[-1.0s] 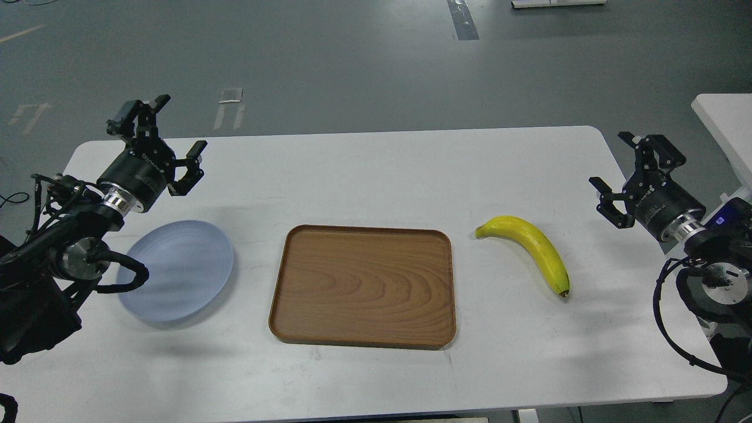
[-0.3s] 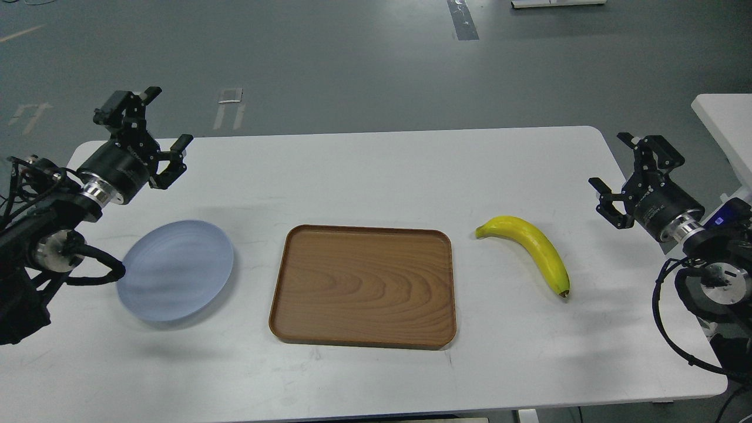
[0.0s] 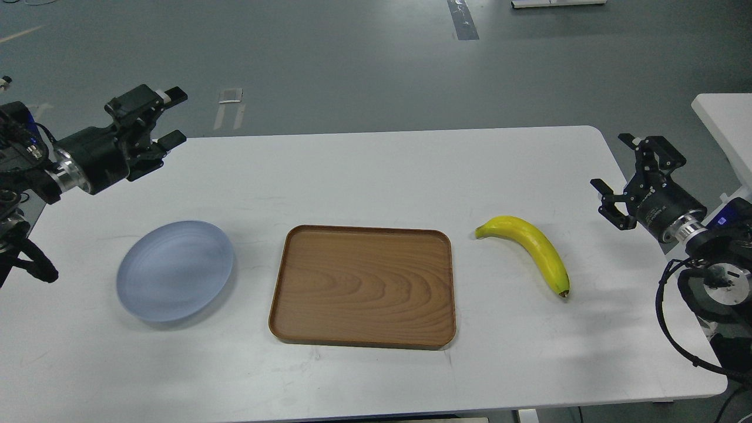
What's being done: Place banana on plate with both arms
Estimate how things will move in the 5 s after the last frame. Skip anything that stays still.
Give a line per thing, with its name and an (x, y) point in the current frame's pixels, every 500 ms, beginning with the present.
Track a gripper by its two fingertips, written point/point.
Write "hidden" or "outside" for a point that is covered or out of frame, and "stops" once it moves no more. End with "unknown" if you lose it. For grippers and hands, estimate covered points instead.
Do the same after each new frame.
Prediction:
light blue plate: (175, 270) (175, 270) (175, 270) (175, 270) (179, 269) (249, 211) (357, 239) (380, 280) stops
robot's left gripper: (184, 93)/(183, 131) (159, 217)/(121, 216) (131, 256)/(90, 257) (137, 262)/(121, 263) (135, 257)/(135, 257) (187, 186)/(187, 186) (333, 203)/(333, 203) (351, 239)/(351, 239) (367, 223)/(335, 215) (239, 47)/(258, 95) (130, 79)/(171, 120)
robot's right gripper: (626, 134)/(598, 176) (620, 133)/(592, 175) (617, 135)/(589, 177) (617, 137)/(590, 179) (616, 137)/(589, 179) (617, 135)/(590, 177) (621, 138)/(594, 179) (623, 139)/(597, 181) (623, 139)/(596, 180) (630, 138)/(604, 180) (575, 126)/(589, 155)

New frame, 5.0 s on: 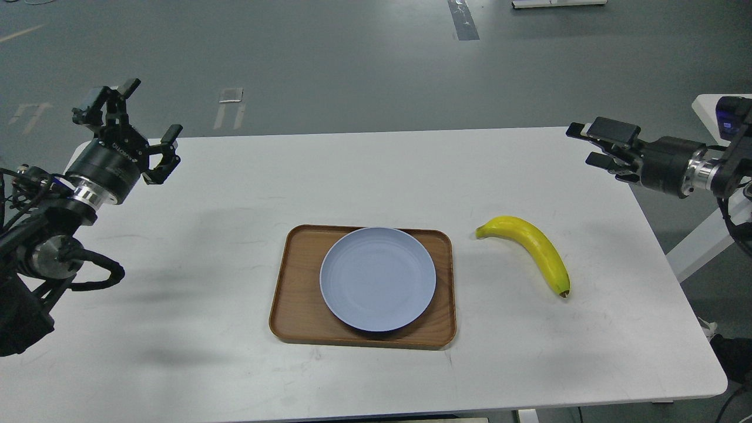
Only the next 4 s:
yellow banana: (530, 248) (530, 248) (530, 248) (523, 241) (430, 215) (384, 244) (375, 263) stops
robot's left gripper: (131, 79)/(172, 120) (141, 78)/(182, 120) (143, 79)/(184, 120) (143, 79)/(184, 121) (144, 78)/(185, 120) (150, 78)/(190, 119) (148, 76)/(190, 118) (151, 79)/(192, 120) (189, 100)/(226, 138)
robot's right gripper: (573, 126)/(589, 155) (514, 223)/(548, 215) (518, 262)/(543, 254) (531, 251)/(532, 251) (451, 214)/(454, 213) (384, 259)/(393, 252) (382, 271)/(407, 249) (418, 122)/(448, 136) (529, 105)/(510, 150)

